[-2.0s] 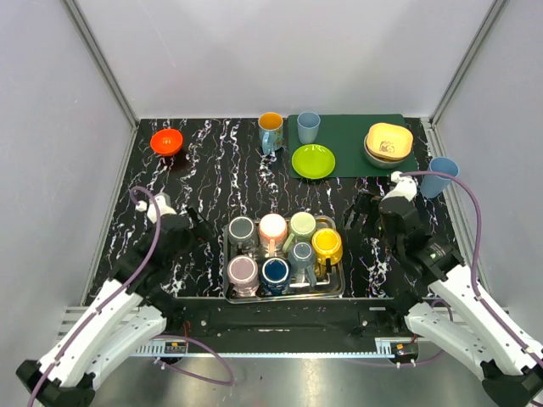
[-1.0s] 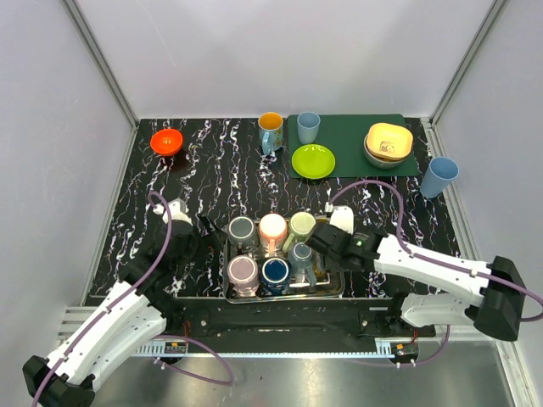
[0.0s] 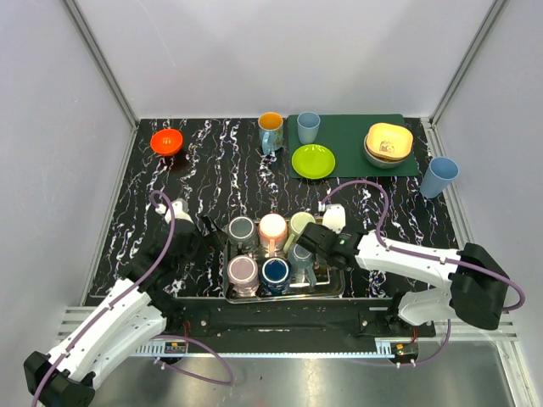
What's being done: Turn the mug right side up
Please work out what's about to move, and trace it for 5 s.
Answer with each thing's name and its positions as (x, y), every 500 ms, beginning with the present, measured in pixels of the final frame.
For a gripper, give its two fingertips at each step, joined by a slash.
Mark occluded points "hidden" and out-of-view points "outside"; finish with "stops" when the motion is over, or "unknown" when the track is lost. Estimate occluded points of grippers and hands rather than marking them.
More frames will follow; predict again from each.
yellow mug with black handle: hidden hidden (330, 211) (301, 168) (271, 154) (271, 154) (273, 152) (269, 151) (240, 133) (233, 168) (242, 157)
robot's left gripper: (202, 245)/(226, 235) (202, 245)/(226, 235) (201, 244)/(225, 234) (225, 203)/(237, 201) (258, 185)/(258, 184) (266, 177)/(264, 176) (273, 174)/(273, 174) (270, 177)/(270, 177) (235, 142)/(237, 142) (230, 183)/(232, 182) (241, 168)/(243, 168)
robot's right gripper: (326, 255)/(339, 255) (331, 256)/(332, 256) (334, 231)/(336, 231) (292, 184)/(293, 184) (274, 173)/(274, 173) (275, 177)/(275, 177) (276, 175)/(276, 175) (276, 180)/(280, 180) (293, 179)/(314, 182) (321, 187)/(346, 188) (320, 195)/(345, 196)

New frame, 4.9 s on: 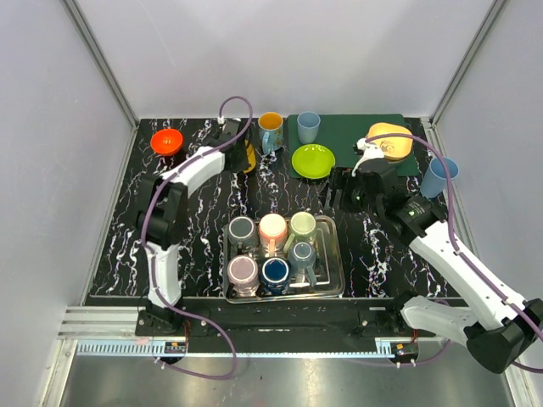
grey-blue mug with white inside: (302, 260) (302, 260) (302, 260) (302, 260) (302, 260) (304, 258) (302, 252) (306, 189) (284, 149) (280, 144) (281, 140)
robot's left gripper: (240, 168)/(243, 168) (230, 166)/(245, 164) (197, 163)/(217, 156) (196, 193)/(215, 186) (196, 197)/(215, 190) (197, 197)/(216, 190) (197, 200)/(215, 193) (192, 186)/(213, 177) (242, 180)/(245, 178) (268, 170)/(268, 168) (278, 162)/(278, 162)
robot's right gripper: (320, 195)/(345, 196) (318, 197)/(344, 199) (298, 253)/(322, 241) (306, 285)/(323, 276) (308, 274)/(323, 267) (305, 268)/(311, 265) (312, 266)/(315, 264) (306, 216)/(309, 215) (281, 166)/(282, 167) (277, 167)/(277, 168) (280, 162)/(281, 162)

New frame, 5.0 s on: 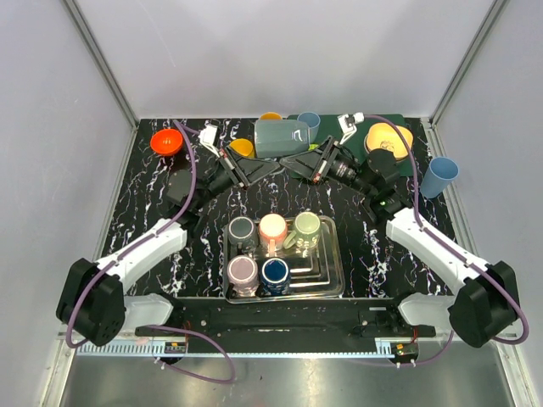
grey-blue mug with white inside: (282, 139) (276, 149) (192, 127) (200, 169) (209, 155) (213, 151) stops
robot's left gripper: (278, 162)/(278, 162) (269, 170)/(269, 170) (195, 148)/(198, 146) (200, 181)/(203, 180) (210, 167)/(213, 167) (203, 164)/(219, 160) (198, 184)/(219, 178) (204, 241)/(223, 240) (220, 278)/(239, 280) (232, 288)/(243, 289) (234, 286)/(241, 287)
robot's right gripper: (281, 162)/(281, 162) (282, 177)/(289, 178) (320, 178)/(336, 180) (331, 190)/(349, 191) (328, 196)/(346, 198) (326, 197)/(344, 198) (304, 231)/(321, 227) (292, 256)/(309, 252) (294, 251)/(312, 246) stops

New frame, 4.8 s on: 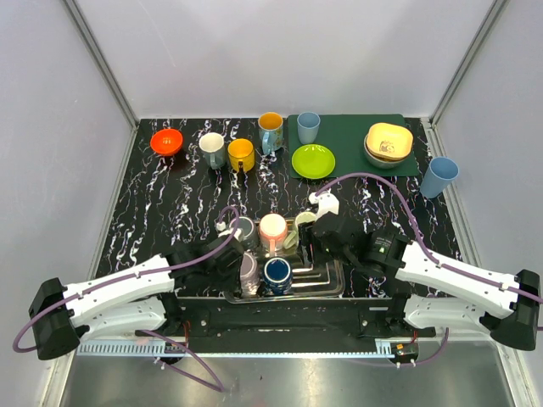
mauve mug: (243, 273) (243, 271) (243, 257) (241, 209) (263, 178) (275, 167) (273, 166) (278, 154) (279, 154) (274, 158) (273, 159)
robot's left gripper: (236, 286)/(241, 287) (237, 287)/(239, 287) (234, 277)/(236, 277) (241, 232)/(243, 233) (276, 194)/(277, 193) (274, 194)/(274, 194) (274, 194)/(274, 194) (258, 192)/(262, 195) (187, 211)/(208, 197) (179, 215)/(202, 201) (183, 219)/(207, 206)
robot's right gripper: (298, 251)/(316, 244) (298, 252)/(316, 245) (294, 246)/(312, 240) (304, 228)/(321, 220) (283, 221)/(298, 213) (285, 197)/(291, 193) (278, 195)/(279, 194) (283, 183)/(285, 182) (282, 169)/(286, 169) (278, 171)/(282, 171) (276, 173)/(280, 172)

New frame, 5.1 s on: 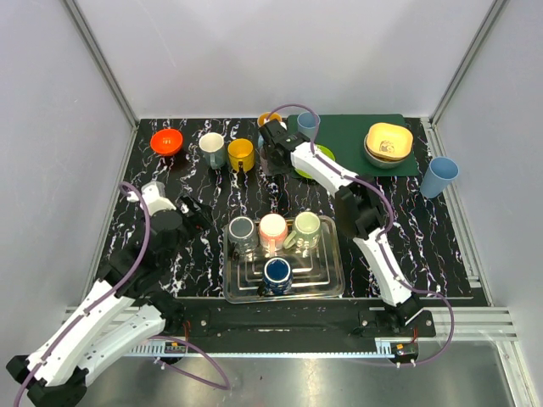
dark grey mug: (243, 235) (243, 235) (243, 235) (243, 234) (245, 233) (236, 201) (262, 184) (263, 176) (261, 172) (256, 164) (257, 153)
robot's left gripper: (184, 220)/(209, 207) (202, 236)/(228, 231) (216, 245)/(237, 249) (231, 242)/(245, 246) (237, 245)/(238, 245) (225, 224)/(227, 224) (258, 205)/(259, 206) (259, 199)/(259, 199) (259, 199)/(259, 199) (256, 193)/(256, 193) (191, 197)/(205, 191)
robot's right gripper: (273, 173)/(282, 171) (284, 168)/(302, 166) (297, 191)/(315, 188) (300, 195)/(319, 192) (300, 196)/(319, 193) (293, 197)/(311, 193) (278, 220)/(289, 212) (270, 214)/(278, 207) (268, 202)/(270, 198) (263, 198)/(263, 197) (271, 170)/(275, 170)

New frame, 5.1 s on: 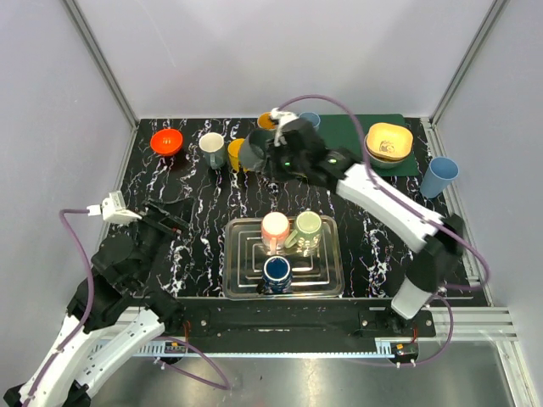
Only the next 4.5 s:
dark grey mug: (257, 150) (225, 180) (223, 187) stops
robot's left gripper: (175, 208)/(192, 197) (150, 223)/(167, 208) (153, 224)/(172, 209) (158, 224)/(178, 209) (194, 224)/(216, 218) (253, 260)/(271, 274) (258, 268)/(272, 283) (258, 272)/(272, 287) (261, 277)/(270, 288) (268, 282)/(268, 283)
robot's right gripper: (263, 174)/(268, 173) (221, 194)/(225, 192) (233, 202)/(237, 200) (232, 205)/(245, 197) (253, 170)/(276, 160) (305, 201)/(329, 193) (311, 202)/(335, 195) (307, 205)/(331, 198) stops

